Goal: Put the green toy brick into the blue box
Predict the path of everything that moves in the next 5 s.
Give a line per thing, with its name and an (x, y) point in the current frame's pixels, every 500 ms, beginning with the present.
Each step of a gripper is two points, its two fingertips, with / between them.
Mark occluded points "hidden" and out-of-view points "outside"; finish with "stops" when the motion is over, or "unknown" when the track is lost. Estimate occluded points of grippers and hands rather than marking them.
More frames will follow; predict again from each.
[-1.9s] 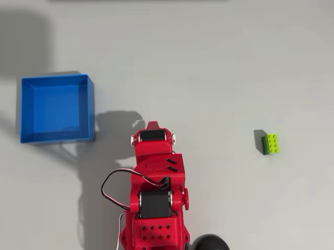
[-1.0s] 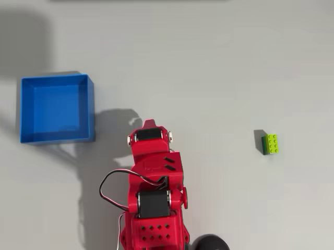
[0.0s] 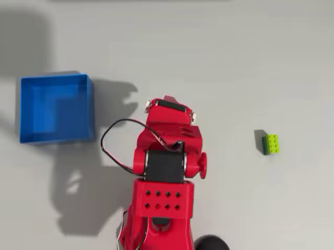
green toy brick: (270, 144) hidden hidden hidden (270, 144) hidden (268, 144) (261, 143) (251, 137) hidden hidden
red robot gripper: (170, 96)/(169, 103) (219, 105)/(213, 116) (259, 122)/(249, 133) (276, 139)/(261, 149) (278, 141)/(260, 150) (277, 141)/(259, 149) (274, 142)/(259, 149) (267, 141)/(256, 147) (253, 127)/(243, 134) (235, 91)/(229, 100) (164, 75)/(164, 86)

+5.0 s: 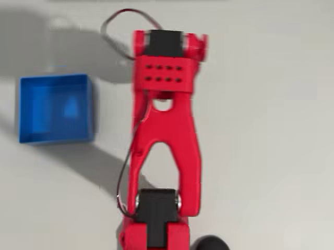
red robot gripper: (164, 75)/(164, 86) (77, 91)/(82, 101) (66, 101)/(72, 110) (59, 106)/(67, 117) (60, 103)/(70, 117) (66, 97)/(76, 112) (89, 89)/(96, 103) (128, 90)/(130, 102) (149, 106)/(149, 114) (149, 119)/(150, 125) (150, 121)/(150, 126)

